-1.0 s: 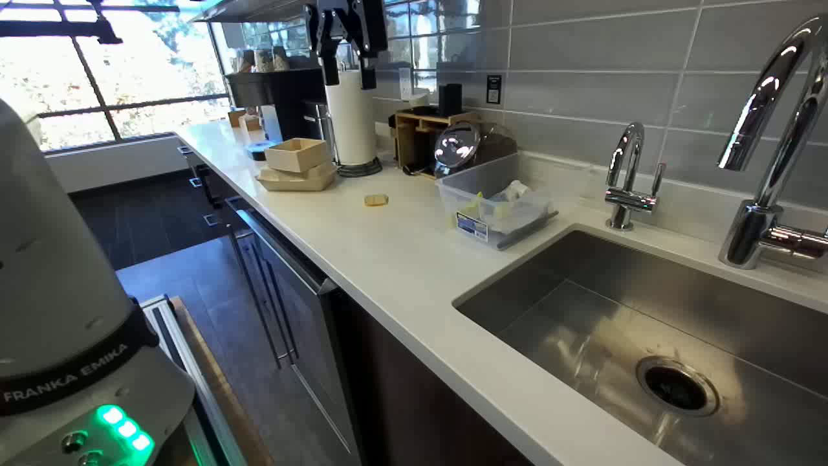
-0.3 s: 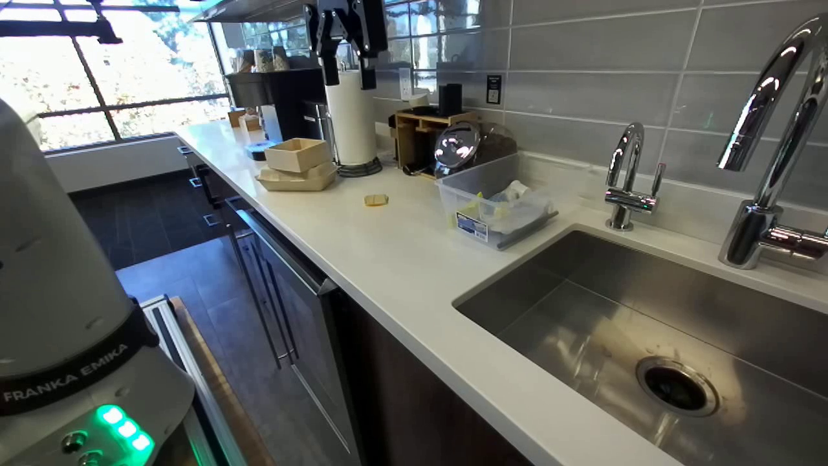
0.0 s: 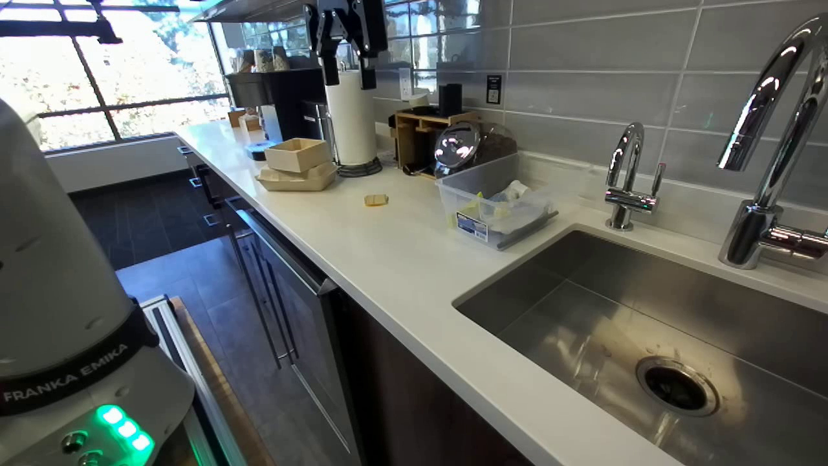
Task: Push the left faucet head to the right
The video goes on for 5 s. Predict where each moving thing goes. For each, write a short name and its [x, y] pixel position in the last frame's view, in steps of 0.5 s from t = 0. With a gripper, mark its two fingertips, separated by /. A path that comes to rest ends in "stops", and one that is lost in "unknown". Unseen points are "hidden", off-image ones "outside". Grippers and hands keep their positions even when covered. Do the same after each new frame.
gripper: [369, 89]/[335, 86] [394, 93]/[360, 88] [465, 94]/[432, 88] [516, 106]/[486, 96] [527, 105]/[500, 97] [542, 120]/[536, 116] [585, 129]/[585, 129] [607, 141]/[607, 141] [617, 145]/[617, 144] [623, 144]/[623, 144] [635, 146]/[635, 146]

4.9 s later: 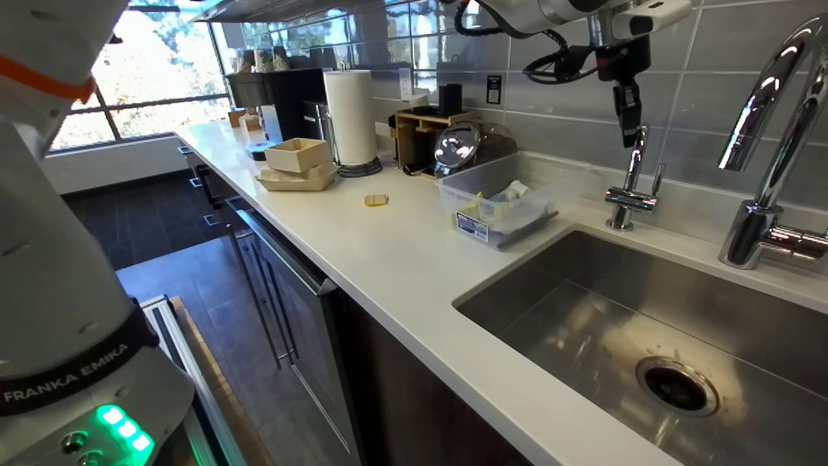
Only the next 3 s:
gripper: [633, 145]/[633, 145] [649, 148]/[649, 147] [648, 148]/[648, 148] [634, 134]/[634, 134] [595, 112]/[589, 112] [555, 68]/[522, 67] [515, 34]/[465, 30]

